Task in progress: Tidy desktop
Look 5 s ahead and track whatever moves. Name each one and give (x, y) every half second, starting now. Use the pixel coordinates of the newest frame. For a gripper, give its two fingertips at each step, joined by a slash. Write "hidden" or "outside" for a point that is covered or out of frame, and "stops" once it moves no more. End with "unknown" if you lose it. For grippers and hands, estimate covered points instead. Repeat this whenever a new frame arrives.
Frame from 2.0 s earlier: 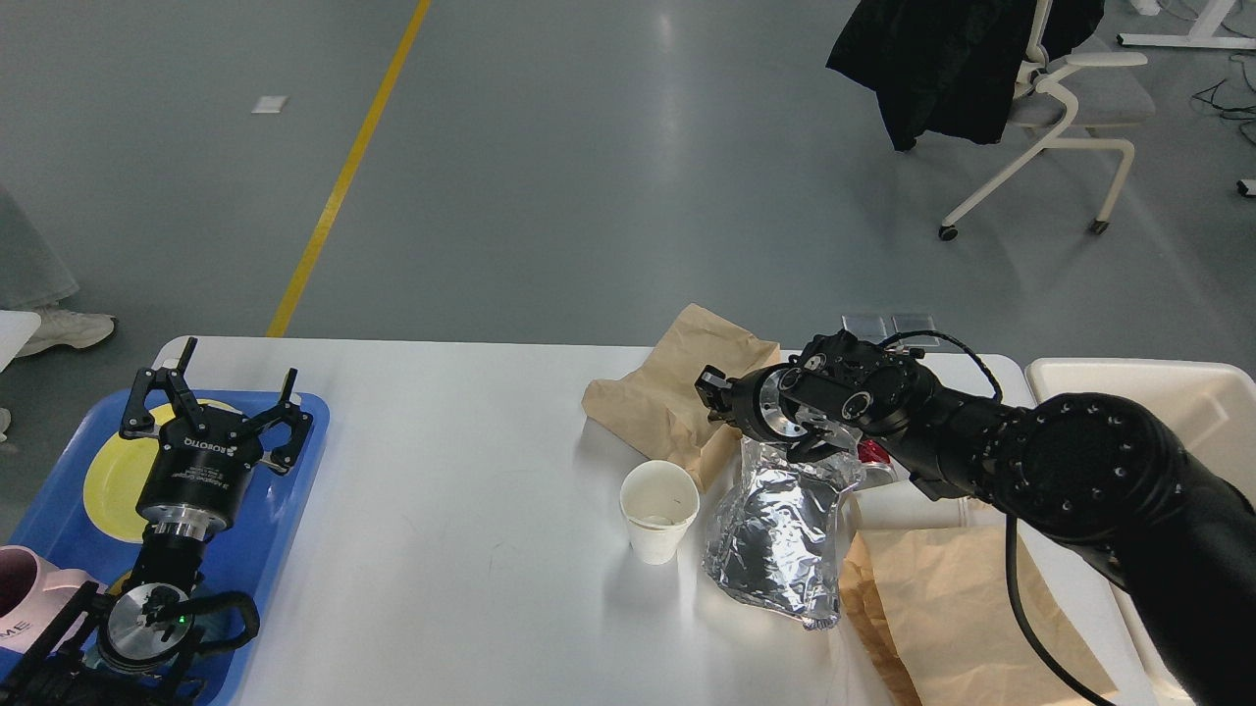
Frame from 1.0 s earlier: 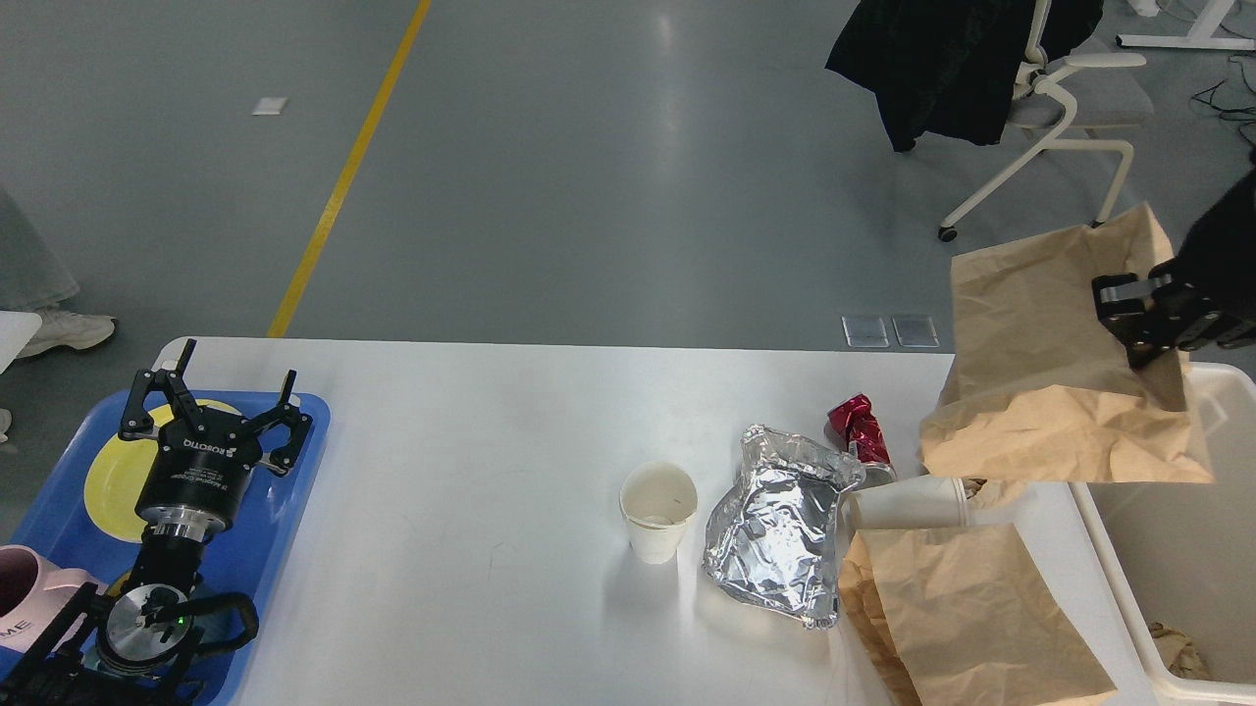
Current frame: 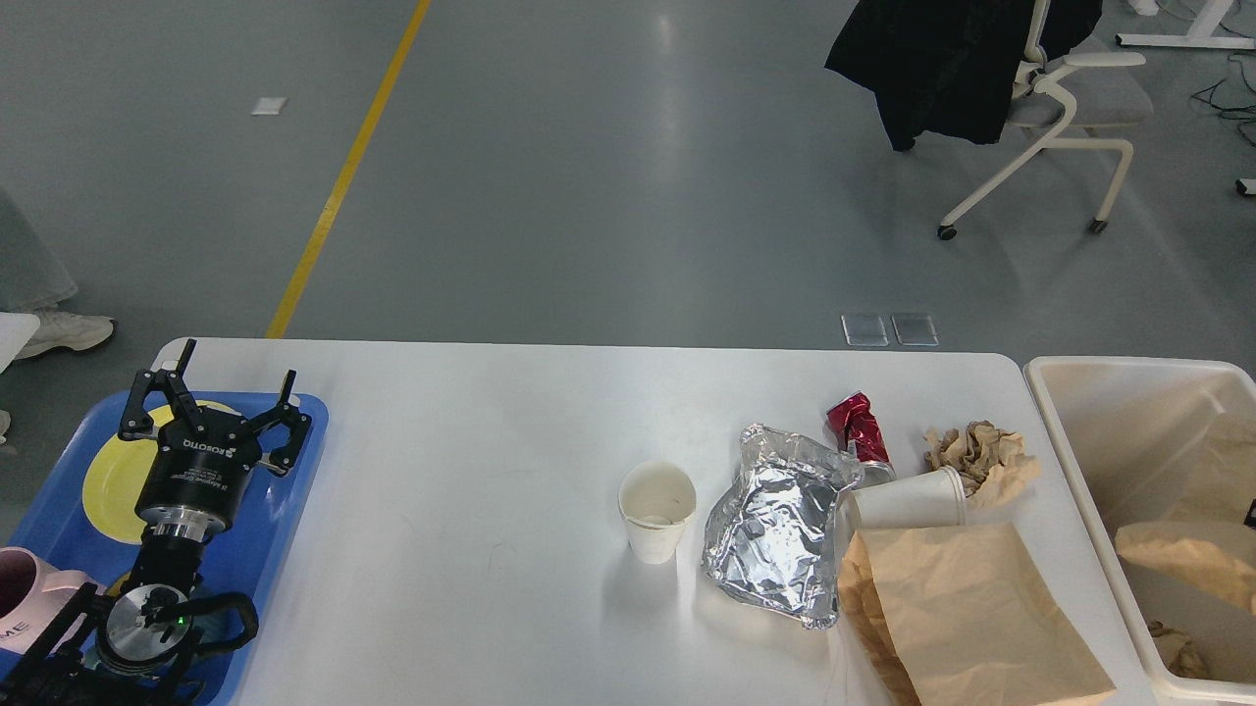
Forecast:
brown paper bag: (1207, 526) (1197, 568) (1185, 585) (1179, 595) stops
robot's right gripper: outside (1234, 612)/(1234, 612) (1167, 587)/outside (1200, 545)/outside (1183, 440)/outside (1108, 445)/(1237, 428) (1110, 458)/(1241, 448) (1031, 583)/(1128, 572) (964, 658)/(1034, 647) (1007, 664)/(1007, 664) (1008, 658)/(1008, 658)

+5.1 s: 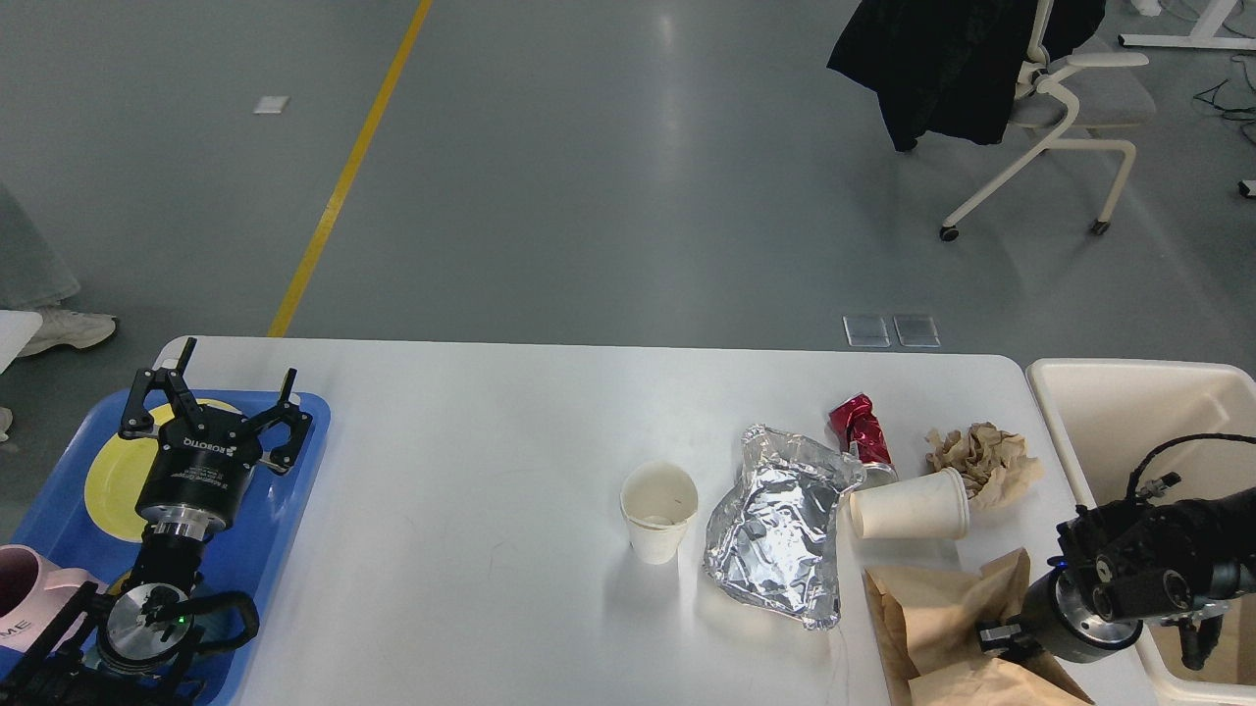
brown paper bag: (1177, 602) (1177, 602) (1177, 602) (1177, 602) (1177, 606) (1181, 613) (1185, 619) (1192, 627) stops
brown paper bag: (970, 641) (1044, 532) (1119, 510) (1199, 502) (1186, 529) (1183, 550) (1180, 547) (1163, 528) stops
robot's right gripper: (1009, 658)/(1009, 658) (1091, 544)/(1091, 544) (1172, 487)/(1172, 487) outside (1249, 563)/(1249, 563) (1199, 614)/(1201, 614) (1169, 587)/outside (1201, 560)/outside (1141, 445)/outside (1027, 444)/(1154, 426) (999, 452)/(1122, 439)

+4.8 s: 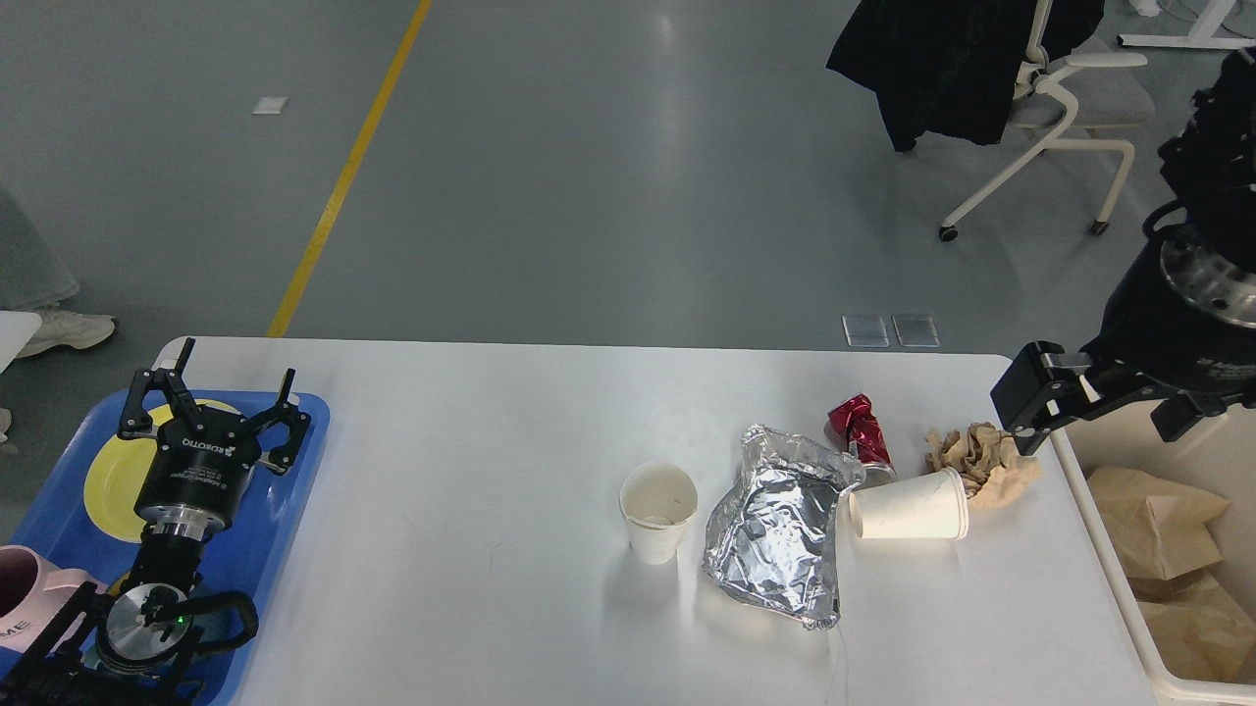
aluminium foil tray: (783, 526) (783, 526) (783, 526) (783, 526) (787, 526) (825, 529) (981, 457) (1128, 451) (1218, 529) (1202, 565) (1200, 562)
robot's right gripper: (1022, 446)/(1155, 431) (878, 490)/(972, 487) (805, 521)/(872, 523) (832, 547)/(852, 548) (831, 551)/(831, 551) (863, 555)/(863, 555) (1054, 461)/(1054, 461) outside outside outside (1175, 600)/outside

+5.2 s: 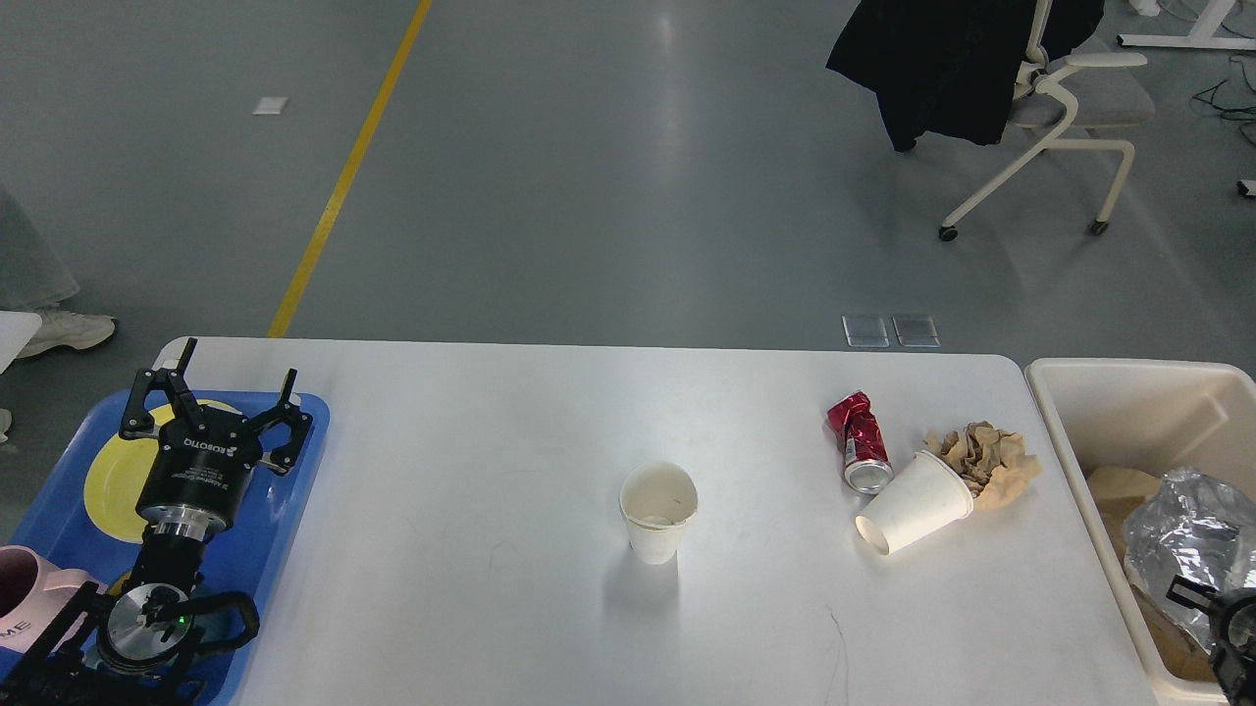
aluminium foil tray: (1199, 559) (1189, 639) stops
robot's right gripper: (1189, 581)/outside (1181, 583)/outside (1180, 514)/outside (1047, 463)/(1164, 449) (1003, 442)/(1129, 432) (858, 410)/(965, 390) (640, 444)/(719, 428) (644, 491)/(719, 476) (698, 506)/(704, 505) stops

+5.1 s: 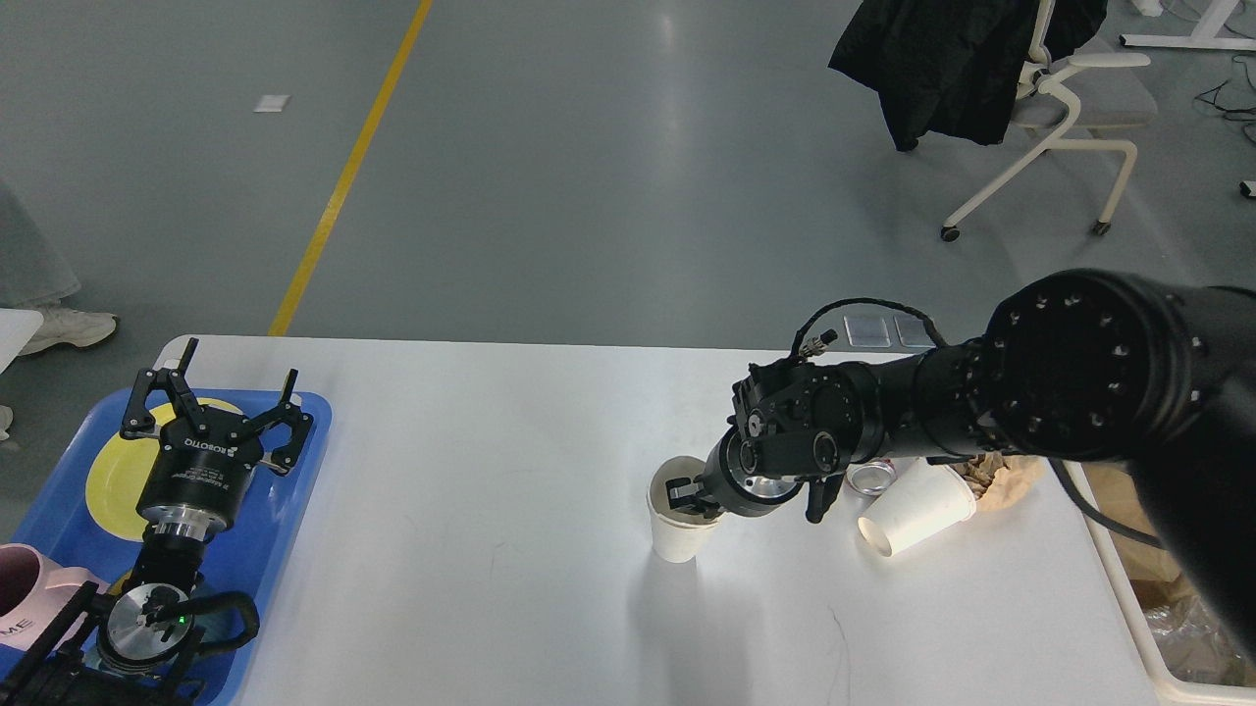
white paper cup: (683, 508) (912, 452) (1086, 419) (1224, 475) (1209, 574) (1189, 623) stops
robot's right gripper: (718, 508)/(718, 508) (951, 452)/(951, 452) (1109, 435)/(1109, 435) outside (1247, 590)/(1247, 590) (1225, 635)/(1225, 635) (1180, 601)/outside (1188, 582)/outside (1232, 466)/outside (1104, 413)/(1231, 402) (1094, 444)/(1230, 435)

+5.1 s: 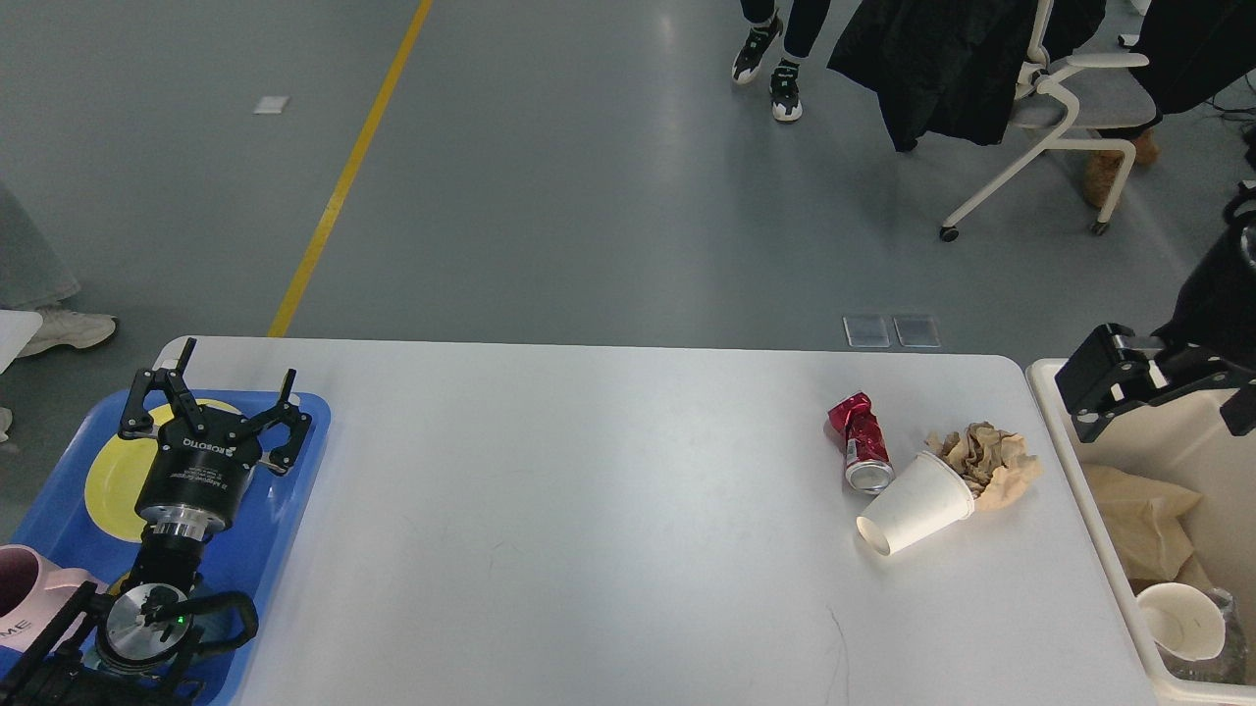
white paper cup: (914, 504) (914, 504) (914, 504) (913, 503) (912, 503) (919, 508) (927, 514) (989, 510) (1124, 491) (1236, 541) (1254, 584)
robot's right gripper: (1089, 433)/(1224, 424) (955, 447)/(1047, 483) (924, 474)/(997, 514) (888, 468)/(951, 515) (891, 475)/(950, 523) (898, 485)/(929, 510) (919, 506)/(919, 506) (957, 513)/(957, 513) (1131, 476)/(1131, 476) outside outside

